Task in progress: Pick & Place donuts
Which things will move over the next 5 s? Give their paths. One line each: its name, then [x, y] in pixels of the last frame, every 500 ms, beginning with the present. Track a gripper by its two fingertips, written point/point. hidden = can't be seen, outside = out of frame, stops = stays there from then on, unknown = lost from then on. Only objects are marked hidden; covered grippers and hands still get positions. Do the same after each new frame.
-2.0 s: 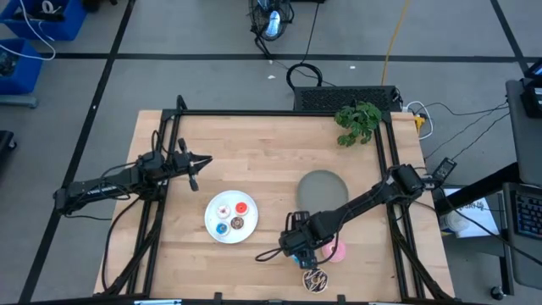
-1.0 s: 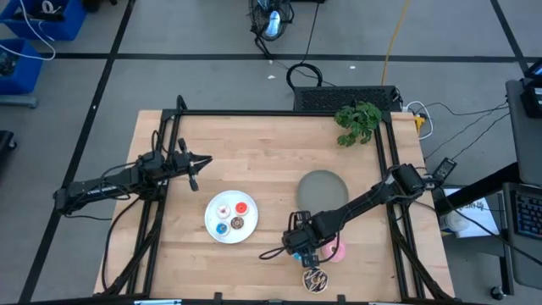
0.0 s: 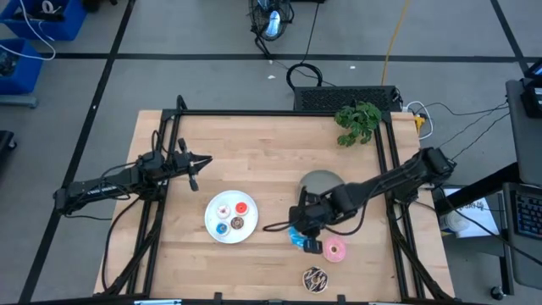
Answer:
blue frosted donut: [300, 236] [304, 232] [308, 202] [310, 184] [313, 183] stops
robot's right gripper: [297, 230]/[297, 229] [303, 227]/[303, 226] [307, 198]/[307, 197] [310, 175]/[310, 174] [314, 177]/[314, 177] [315, 179]/[316, 178] [314, 179]/[316, 174] [312, 180]/[317, 170] [315, 178]/[320, 167] [318, 194]/[320, 186] [324, 242]/[325, 242]

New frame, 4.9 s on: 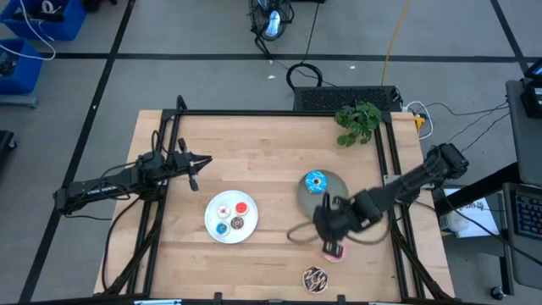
robot's right gripper: [324, 233]/[325, 233] [323, 258]/[323, 258] [331, 255]/[331, 255] [327, 260]/[328, 255] [327, 260]/[329, 250] [330, 248]/[332, 236] [332, 247]/[335, 234] [335, 247]/[337, 237] [334, 239]/[334, 238] [324, 236]/[324, 235] [326, 221]/[326, 221]

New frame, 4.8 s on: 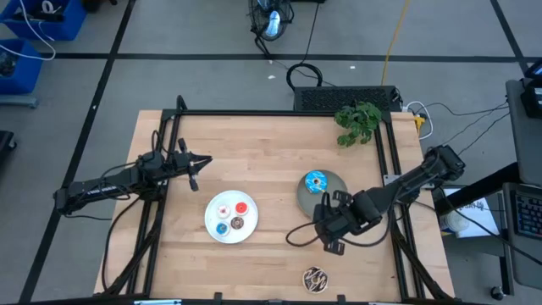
pink frosted donut: hidden hidden [326, 204] [326, 186] [334, 190] [334, 193] [333, 194] stops
robot's right gripper: [327, 225]/[327, 225] [325, 222]/[325, 222] [326, 205]/[326, 205] [326, 178]/[327, 177] [337, 185]/[337, 184] [335, 188]/[335, 188] [333, 191]/[333, 190] [329, 191]/[330, 189] [328, 195]/[332, 186] [329, 191]/[333, 181] [320, 202]/[322, 197]

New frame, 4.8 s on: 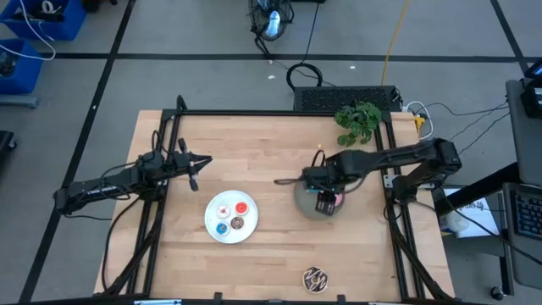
chocolate donut with white stripes: [315, 280] [315, 280] [315, 280] hidden hidden hidden hidden [314, 277] [311, 261] [317, 231] [317, 217]
robot's right gripper: [323, 196]/[326, 187] [320, 214]/[320, 213] [304, 251]/[304, 251] [307, 275]/[307, 275] [310, 287]/[309, 274] [312, 283]/[312, 267] [314, 279]/[315, 265] [315, 276]/[315, 272] [307, 257]/[307, 256] [315, 224]/[315, 223] [322, 211]/[322, 210]

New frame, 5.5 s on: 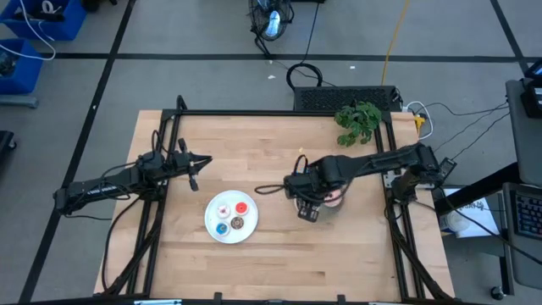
robot's left gripper: [213, 157]/[213, 159] [213, 157]/[213, 159] [213, 157]/[213, 159] [213, 157]/[213, 159] [213, 157]/[213, 159] [213, 157]/[213, 159] [213, 156]/[213, 158] [210, 150]/[211, 152] [212, 161]/[212, 162] [213, 175]/[213, 175] [215, 176]/[215, 176]
robot's right gripper: [309, 197]/[310, 196] [308, 199]/[308, 198] [304, 193]/[304, 192] [308, 195]/[308, 195] [309, 199]/[312, 193] [309, 198]/[314, 188] [314, 185]/[316, 177] [327, 168]/[327, 168] [341, 170]/[341, 170] [344, 172]/[344, 172] [340, 176]/[340, 176]

